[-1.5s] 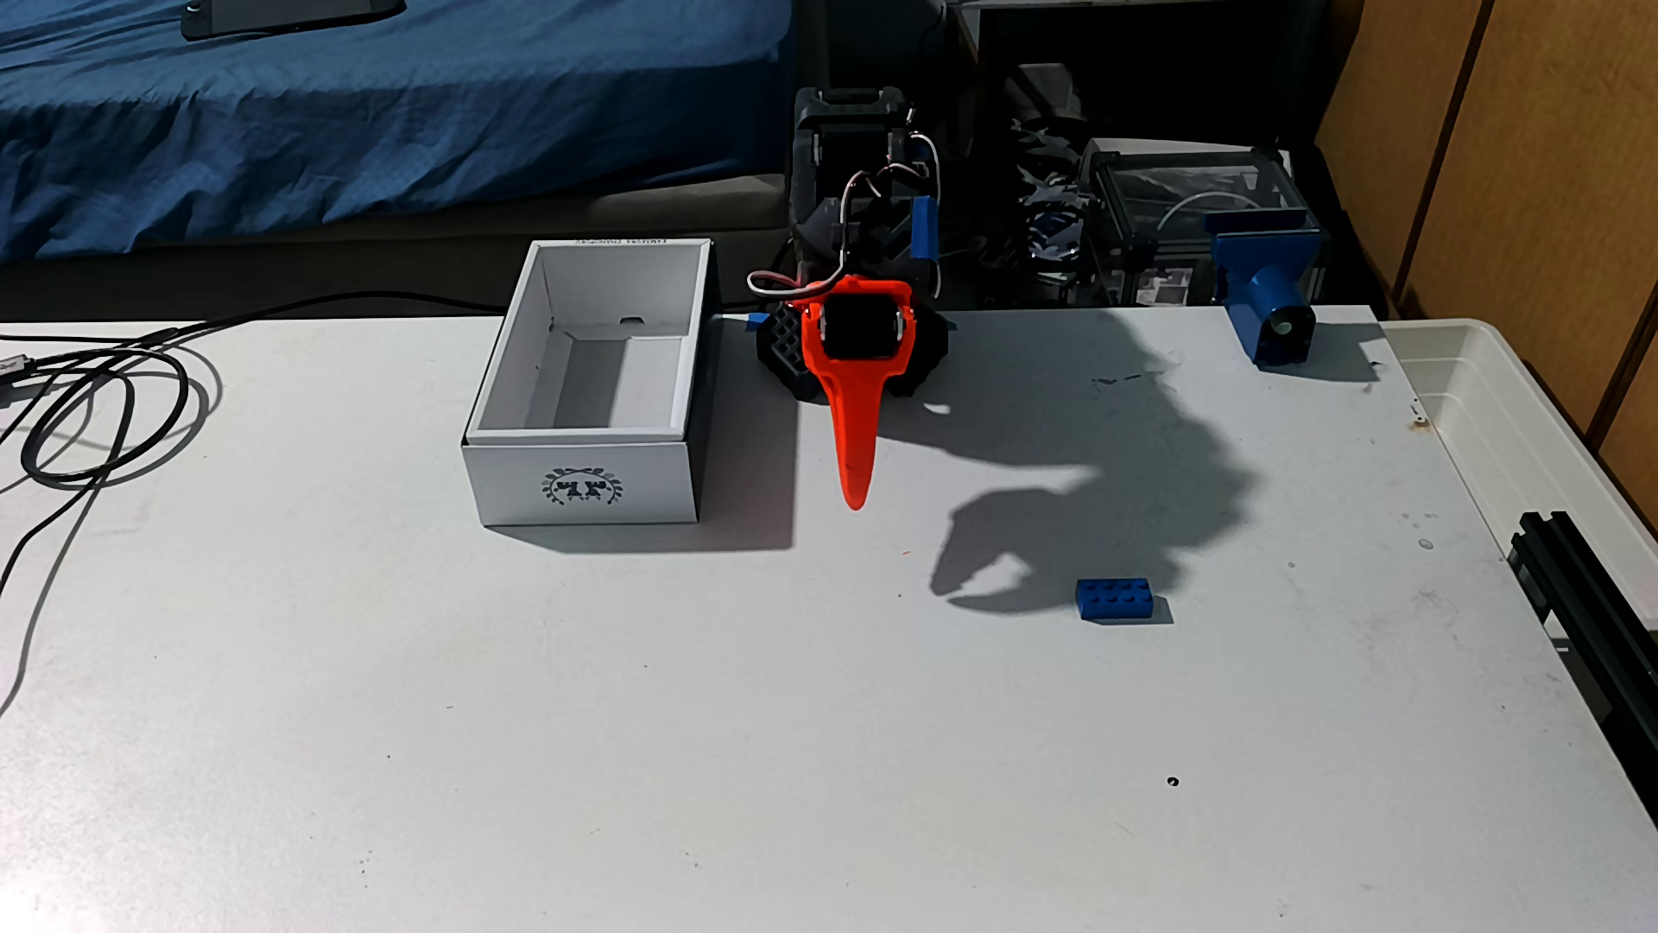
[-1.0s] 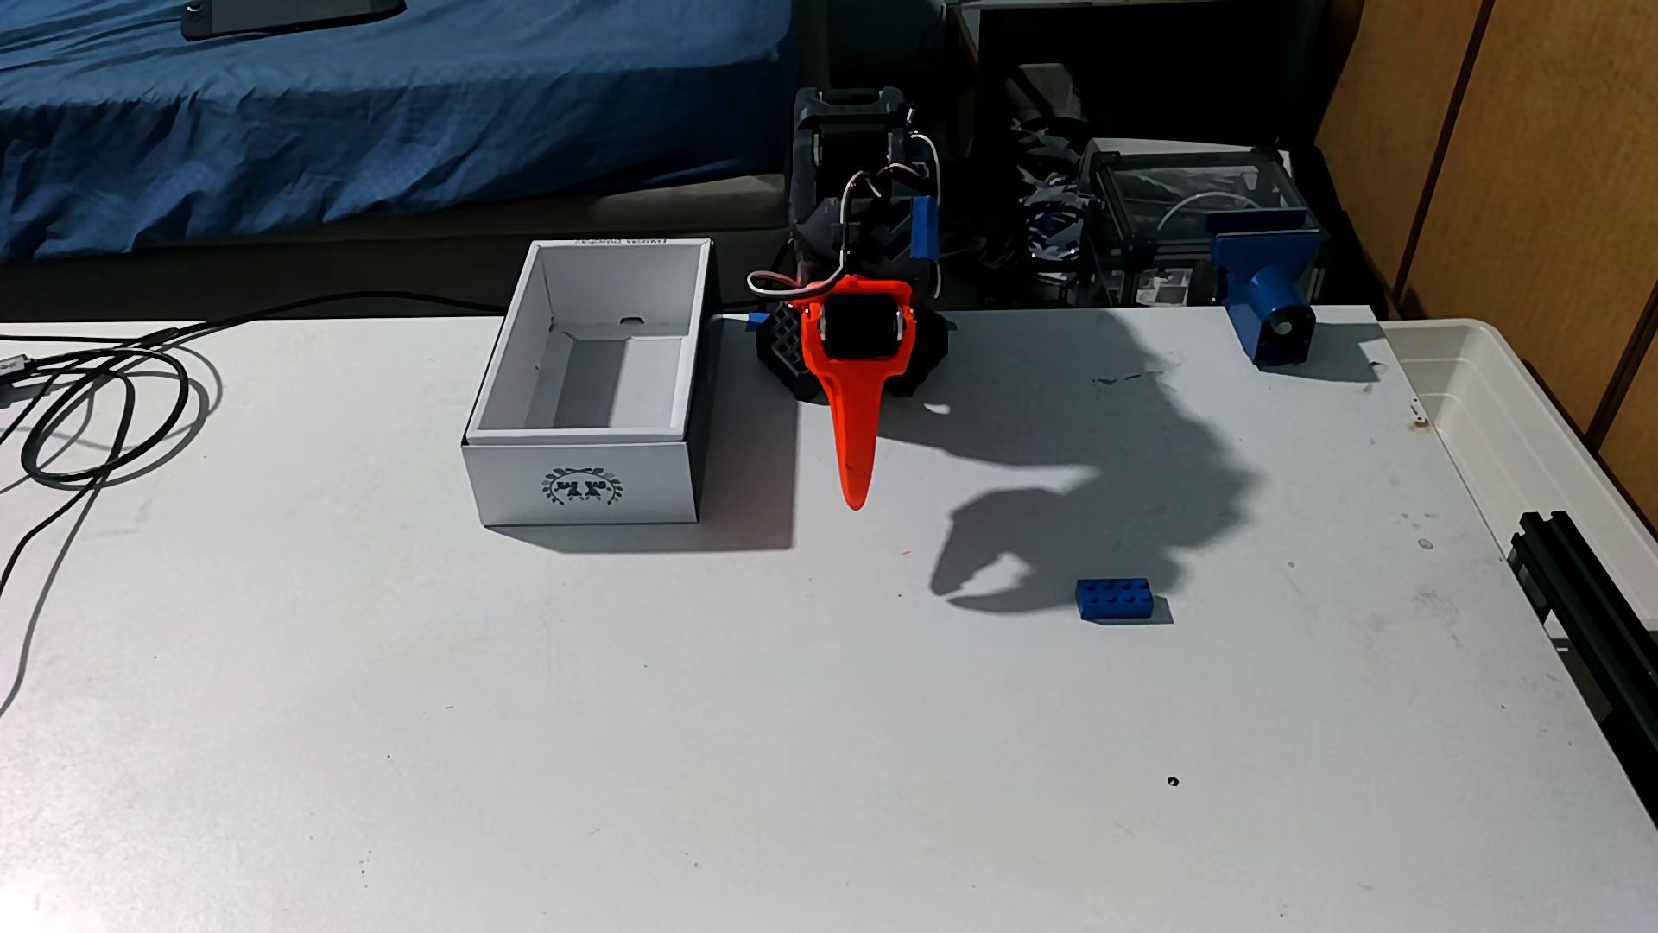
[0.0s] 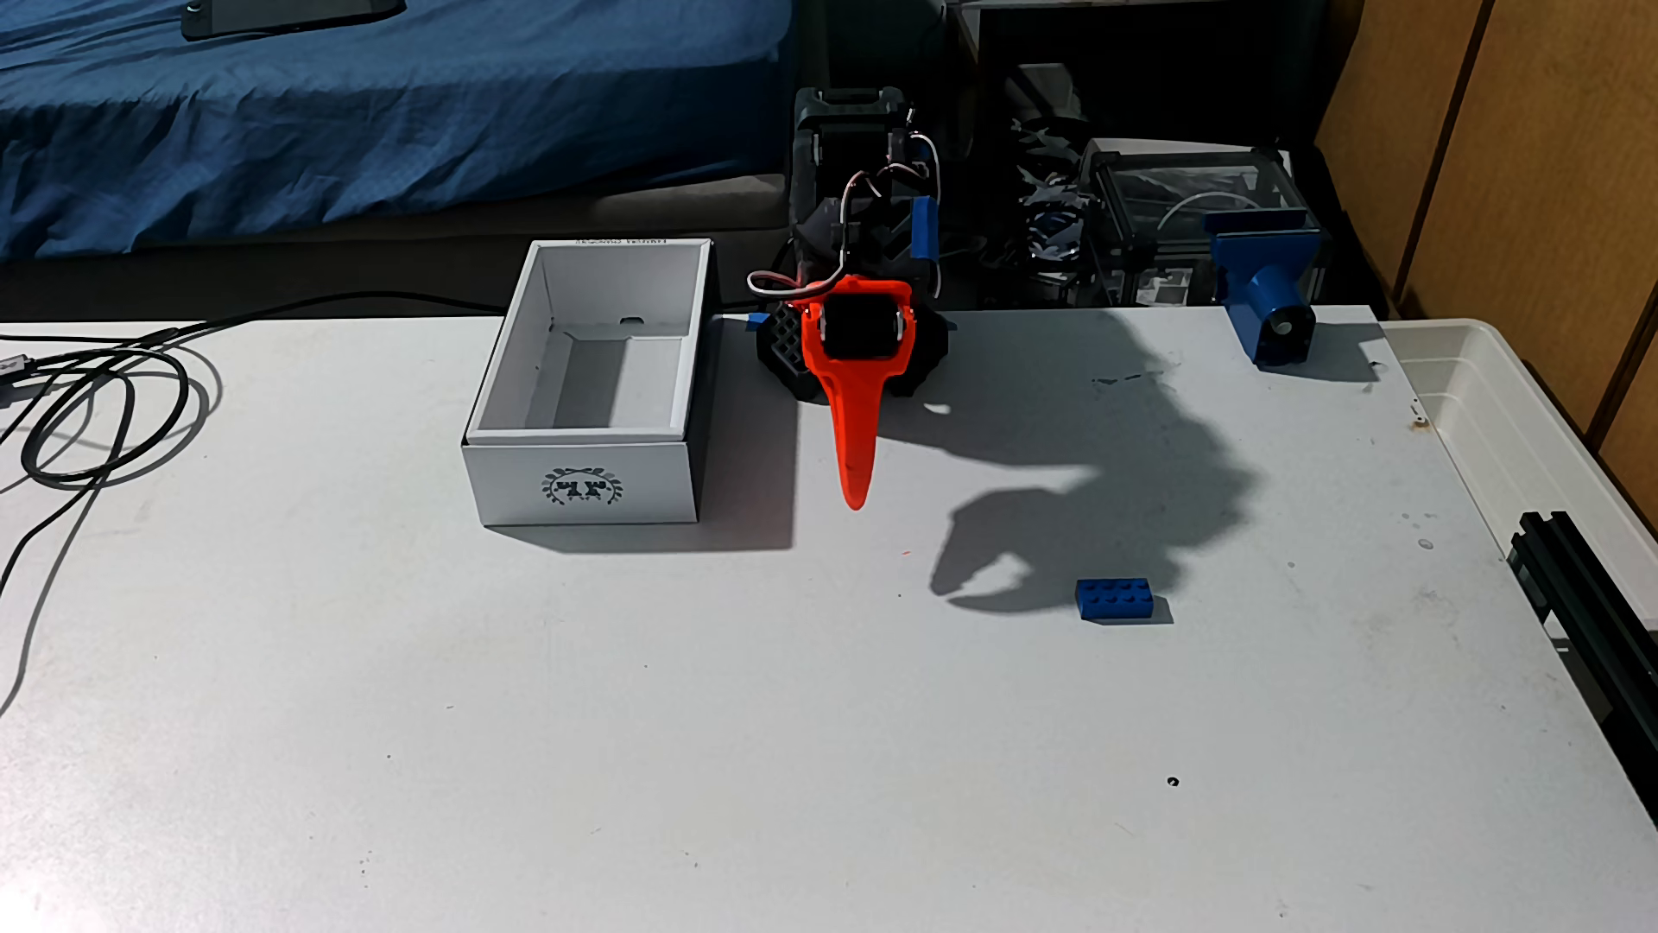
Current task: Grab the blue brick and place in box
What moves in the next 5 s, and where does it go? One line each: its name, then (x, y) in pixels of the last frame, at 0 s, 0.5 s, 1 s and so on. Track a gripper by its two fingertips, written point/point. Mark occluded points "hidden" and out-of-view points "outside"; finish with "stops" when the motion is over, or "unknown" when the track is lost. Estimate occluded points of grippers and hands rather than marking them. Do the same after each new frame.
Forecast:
gripper: (857, 509)/(857, 509) (857, 509)/(857, 509) (857, 509)/(857, 509) (857, 509)/(857, 509) (857, 509)/(857, 509) (857, 509)/(857, 509) (857, 509)/(857, 509) (857, 509)/(857, 509) (858, 510)/(858, 510) (809, 370)/(809, 370) (752, 229)/(752, 229)

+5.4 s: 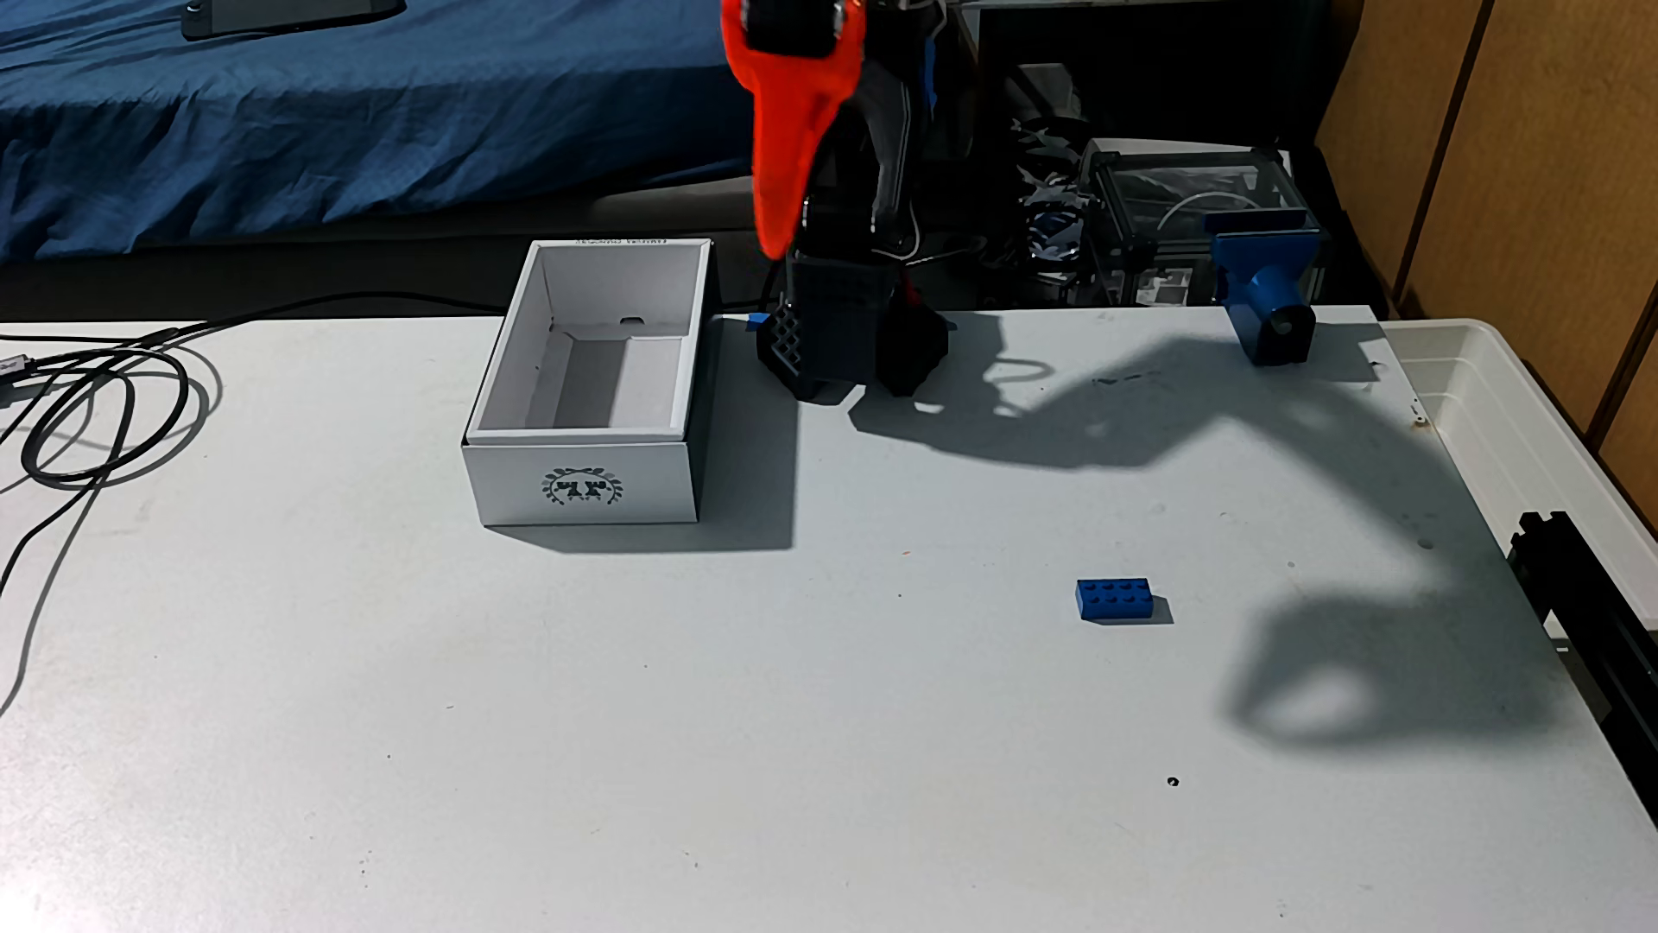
gripper: (767, 262)/(767, 262) (891, 373)/(891, 373) (1000, 409)/(1000, 409) (1001, 449)/(1001, 449) (1002, 493)/(1002, 493) (1037, 511)/(1037, 511) (1058, 556)/(1058, 557) (1103, 555)/(1103, 555) (1110, 584)/(1110, 584) stops

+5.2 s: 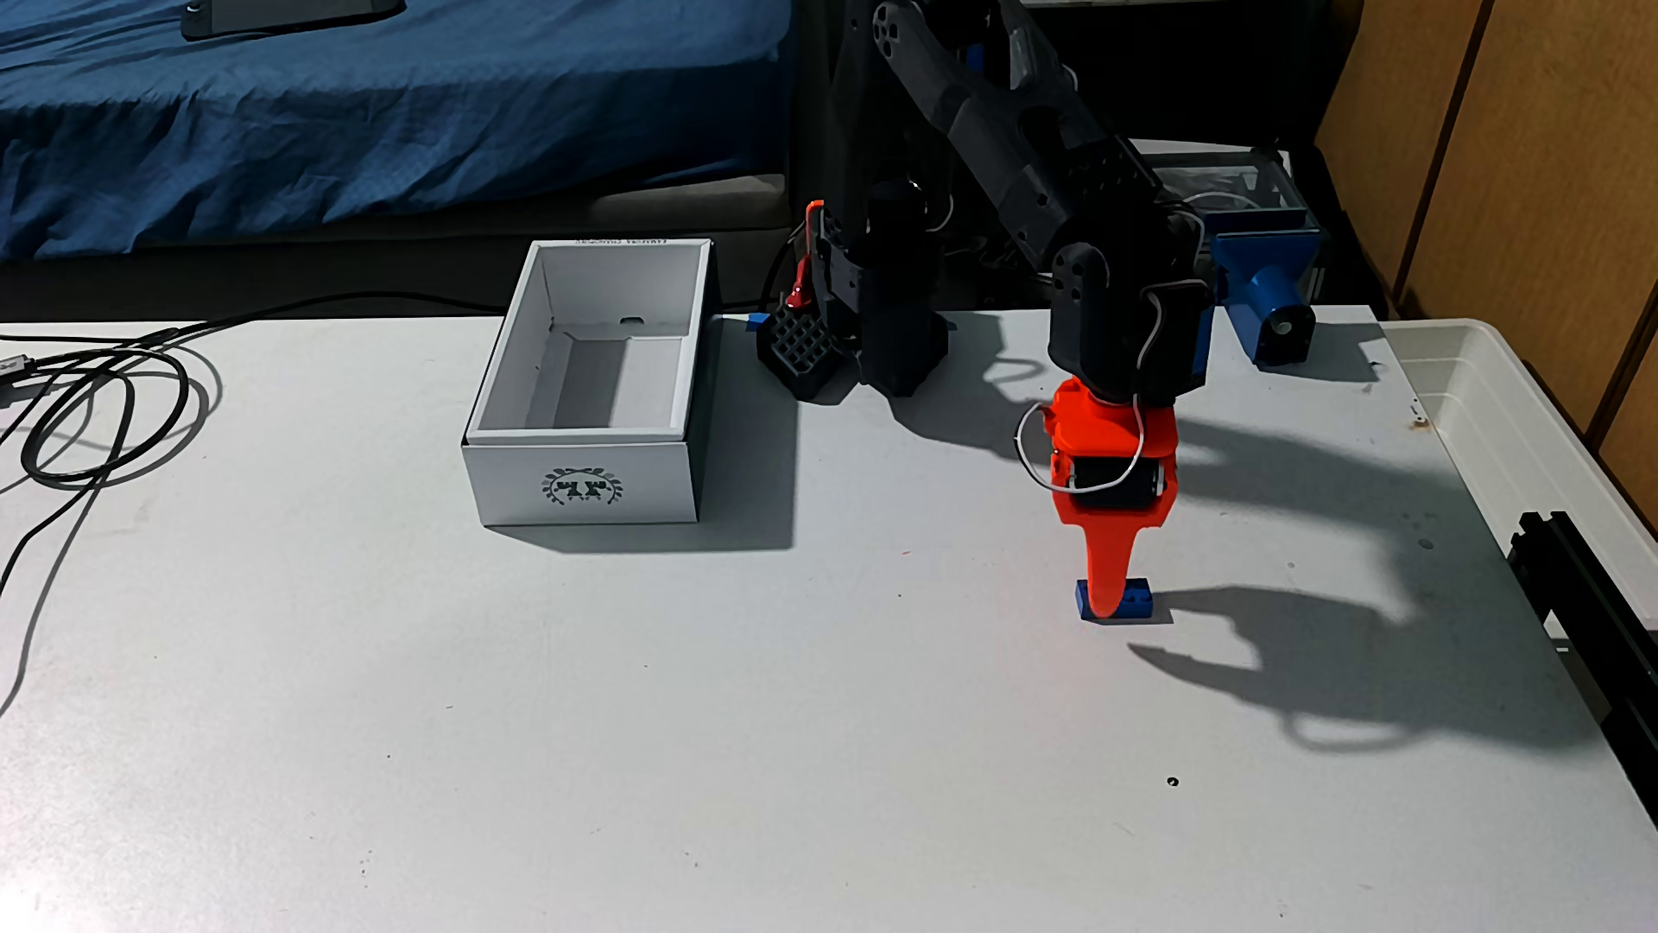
blue brick: (1114, 599) (1114, 599) (1114, 599) (1114, 599) (1114, 599) (1114, 599) (1106, 592) (1069, 556) (1031, 520) (859, 434) (654, 335)
gripper: (1101, 580)/(1104, 602) (1118, 567)/(1128, 608) (1115, 569)/(1125, 610) (1126, 580)/(1138, 619) (1118, 579)/(1131, 618) (1111, 582)/(1126, 622) (1110, 591)/(1123, 624) (1112, 591)/(1116, 602) (1054, 538)/(1055, 549) (830, 398)/(826, 405) (620, 313)/(611, 319)

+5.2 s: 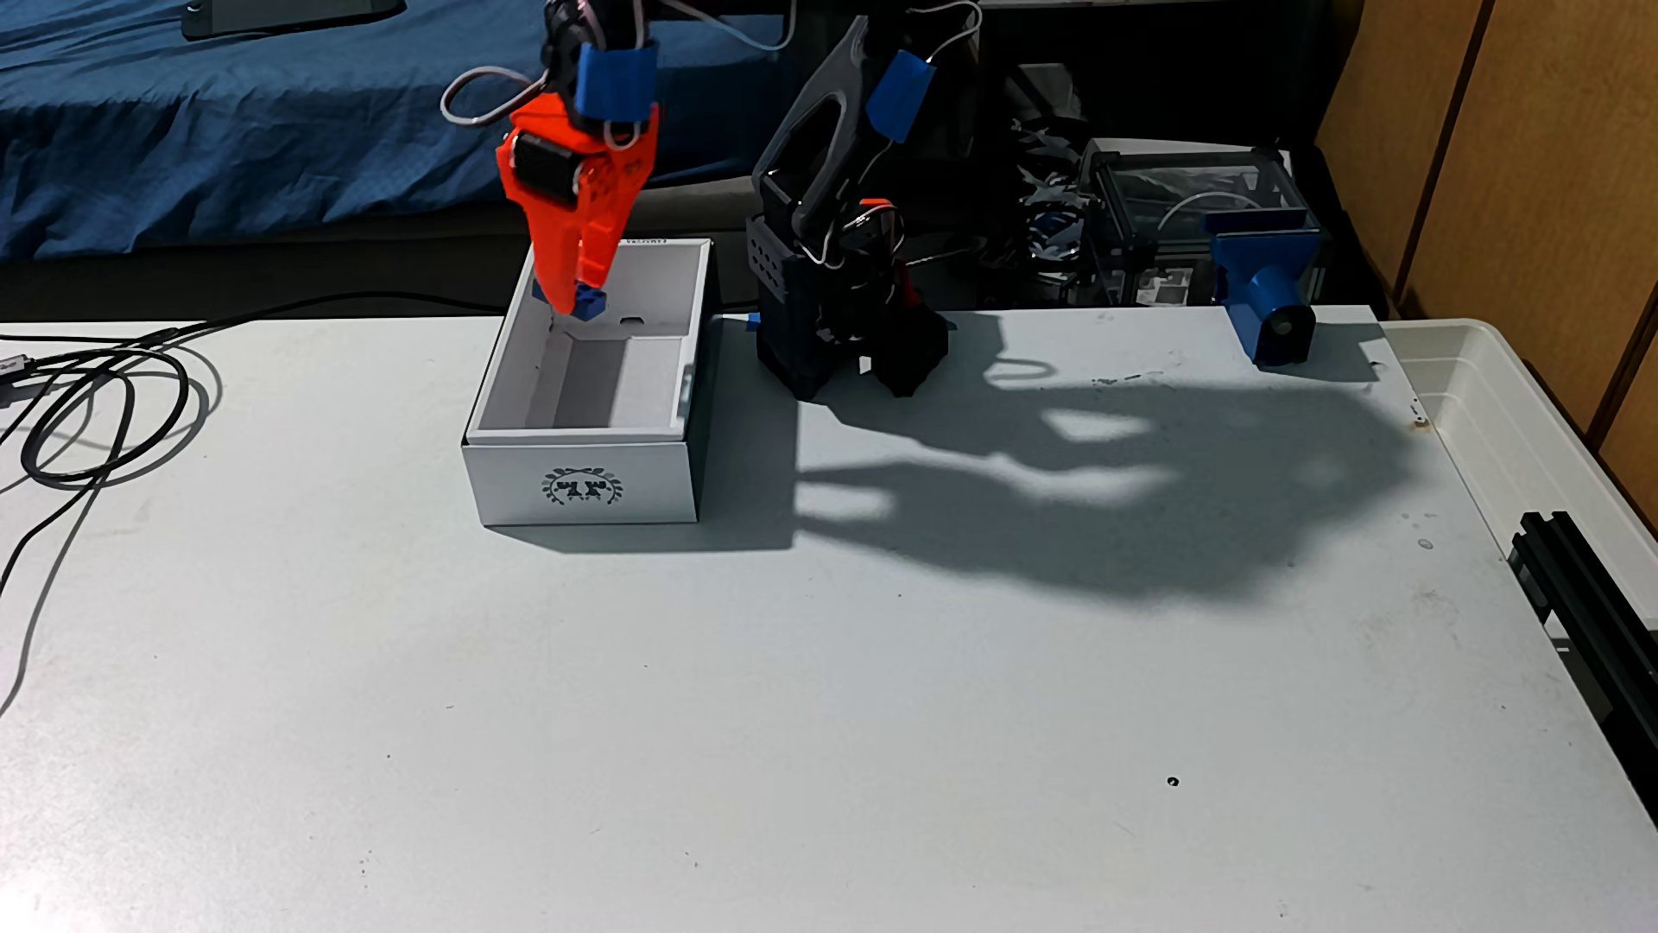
blue brick: (573, 295) (577, 365) (586, 412) (588, 425) stops
gripper: (586, 307)/(577, 313) (594, 356)/(585, 362) (594, 357)/(572, 373) (613, 303)/(603, 309) (744, 350)/(744, 351) (801, 408)/(801, 408) (863, 417)/(863, 417) (867, 415)/(867, 415) (855, 433)/(855, 433) (856, 474)/(856, 474) (873, 511)/(873, 511)

